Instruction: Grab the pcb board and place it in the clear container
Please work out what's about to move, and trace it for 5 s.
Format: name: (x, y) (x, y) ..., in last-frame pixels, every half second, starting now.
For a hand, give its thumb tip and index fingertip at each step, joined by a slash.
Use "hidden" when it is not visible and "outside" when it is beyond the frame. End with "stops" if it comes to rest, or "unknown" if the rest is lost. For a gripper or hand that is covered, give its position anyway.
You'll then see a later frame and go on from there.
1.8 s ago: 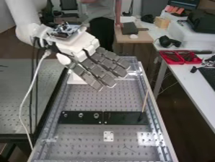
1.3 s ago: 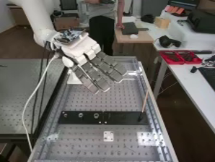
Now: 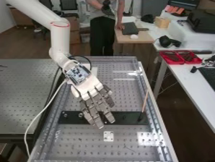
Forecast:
five-fingered robot hand: (106, 102)/(112, 106) (105, 107)/(110, 110) (105, 111)/(109, 114) (106, 113)/(110, 116) (106, 114)/(111, 118) stops
human hand in black glove on the left: (112, 11)/(115, 15) (112, 14)/(114, 18) (112, 16)/(114, 20) (112, 17)/(114, 21) (113, 18)/(114, 22) stops

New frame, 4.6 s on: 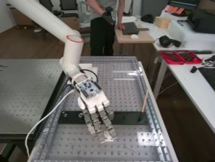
five-fingered robot hand: (107, 115)/(111, 118) (108, 114)/(112, 117) (108, 113)/(112, 116) (110, 108)/(114, 111) (114, 86)/(118, 87) (122, 64)/(127, 64) (133, 49)/(138, 48) (131, 49)/(135, 47) (125, 60)/(129, 59) (122, 68)/(126, 68) (121, 68)/(129, 66)
human hand in black glove on the left: (113, 20)/(114, 23) (113, 20)/(114, 23) (113, 19)/(114, 22) (113, 14)/(115, 17) (114, 7)/(117, 9) (116, 4)/(119, 4) (118, 3)/(121, 3) (116, 6)/(120, 6) (114, 11)/(117, 12) (113, 14)/(117, 14) (113, 12)/(117, 12)

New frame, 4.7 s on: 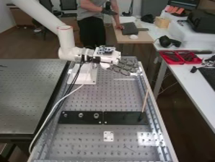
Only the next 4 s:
five-fingered robot hand: (122, 69)/(126, 68) (120, 67)/(131, 65) (119, 54)/(134, 50) (116, 33)/(133, 28) (115, 24)/(133, 19) (118, 24)/(136, 18) (118, 23)/(137, 18) (118, 23)/(137, 18) (118, 22)/(138, 17)

